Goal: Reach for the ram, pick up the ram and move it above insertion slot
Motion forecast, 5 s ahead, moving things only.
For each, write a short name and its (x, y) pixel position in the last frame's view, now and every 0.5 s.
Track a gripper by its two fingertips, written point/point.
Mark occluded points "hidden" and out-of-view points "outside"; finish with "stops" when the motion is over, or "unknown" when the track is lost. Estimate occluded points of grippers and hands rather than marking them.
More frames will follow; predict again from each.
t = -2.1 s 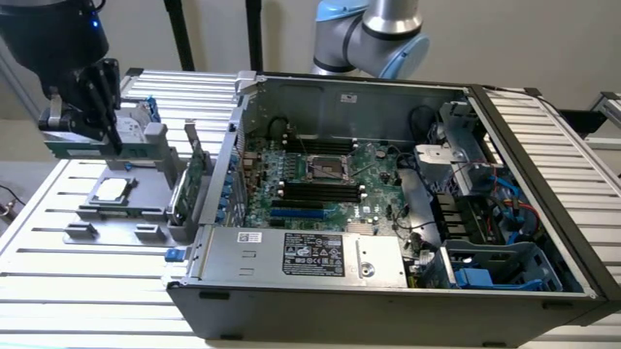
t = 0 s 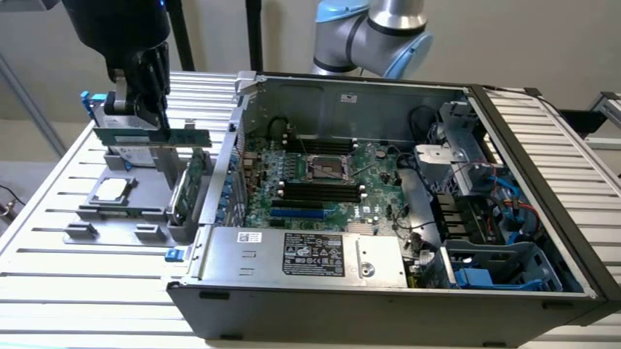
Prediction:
green RAM stick: (153, 138) (165, 136) (179, 135) (194, 134) (211, 134) (228, 134) (243, 134) (256, 129) (266, 123) (276, 117) (289, 117)
gripper: (167, 137)/(166, 139) (180, 135)/(179, 137) (193, 134)/(193, 136) (209, 134)/(209, 136) (225, 134)/(225, 135) (242, 133)/(242, 135) (258, 133)/(258, 135) (270, 129)/(270, 131) (279, 123)/(279, 125) (288, 117)/(288, 119) (301, 115)/(302, 116)

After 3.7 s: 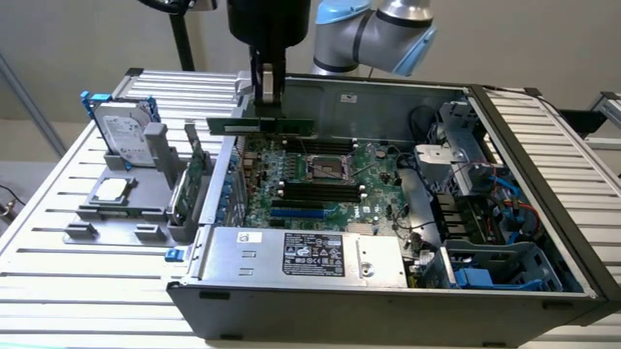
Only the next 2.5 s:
green RAM stick: (261, 127) (270, 121) (281, 117) (294, 117) (308, 116) (321, 115)
gripper: (274, 127)/(274, 128) (283, 121)/(283, 122) (292, 115)/(292, 117) (308, 115)/(308, 117) (325, 116)/(325, 117) (334, 115)/(334, 117)

